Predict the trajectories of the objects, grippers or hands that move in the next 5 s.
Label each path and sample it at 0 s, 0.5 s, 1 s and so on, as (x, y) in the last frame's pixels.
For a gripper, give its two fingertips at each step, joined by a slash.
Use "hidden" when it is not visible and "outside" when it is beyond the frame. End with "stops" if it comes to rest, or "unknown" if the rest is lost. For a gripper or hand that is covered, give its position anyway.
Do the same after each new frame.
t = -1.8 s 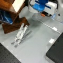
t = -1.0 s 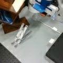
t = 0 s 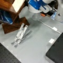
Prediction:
cream book: (19, 1) (19, 1) (19, 1) (19, 1) (19, 1) (19, 1) (19, 1) (19, 1) (19, 1) (21, 3) (25, 7)
gripper: (30, 2)/(38, 9) outside/(33, 6) outside/(32, 3) outside/(30, 0) outside outside outside outside outside outside (31, 3)/(31, 3)

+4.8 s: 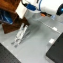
cream book: (24, 5) (26, 10) (28, 16) (27, 22) (25, 25) (22, 25) (22, 26) (22, 27) (22, 29) stops
gripper: (29, 1)/(30, 2) (33, 6)/(34, 6) (33, 12)/(34, 12) (33, 18)/(33, 18) (30, 22)/(30, 22) (26, 22)/(27, 22) (26, 23)/(27, 23) (27, 24)/(27, 25) (27, 25)/(28, 25) (25, 25)/(29, 26) (29, 24)/(34, 26)

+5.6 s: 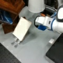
gripper: (35, 21)/(41, 24) (41, 18)/(48, 23) (46, 19)/(54, 24) (49, 17)/(56, 22) (52, 14)/(60, 18) (53, 14)/(60, 18) (53, 16)/(60, 20) (53, 17)/(60, 21) (54, 19)/(58, 21) (56, 21)/(56, 21) (55, 23)/(55, 23)

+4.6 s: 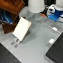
gripper: (56, 21)/(56, 21) (55, 23)/(55, 23) (54, 25)/(54, 25) (53, 27)/(53, 27) (53, 28)/(53, 28) (53, 29)/(53, 29) (54, 27)/(54, 27) (54, 25)/(54, 25) (56, 22)/(56, 22) (57, 20)/(57, 20) (57, 20)/(57, 20)

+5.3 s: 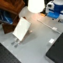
gripper: (54, 20)/(58, 21) (52, 20)/(61, 23) (51, 23)/(61, 25) (47, 26)/(56, 28) (43, 29)/(51, 30) (42, 33)/(49, 34) (44, 36)/(50, 37) (45, 38)/(51, 38) (48, 39)/(53, 39) (51, 40)/(56, 39) (54, 42)/(59, 41)

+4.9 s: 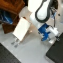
black box lid with white handle: (61, 50) (61, 50) (61, 50) (61, 50) (61, 50) (62, 50) (62, 49) (62, 49) (62, 50) (62, 52) hidden
gripper: (53, 42)/(59, 41) (54, 42)/(58, 42) (54, 42)/(55, 42) (54, 42)/(55, 42) (55, 42)/(55, 42) (56, 40)/(57, 40) (59, 38)/(60, 38) outside outside outside outside

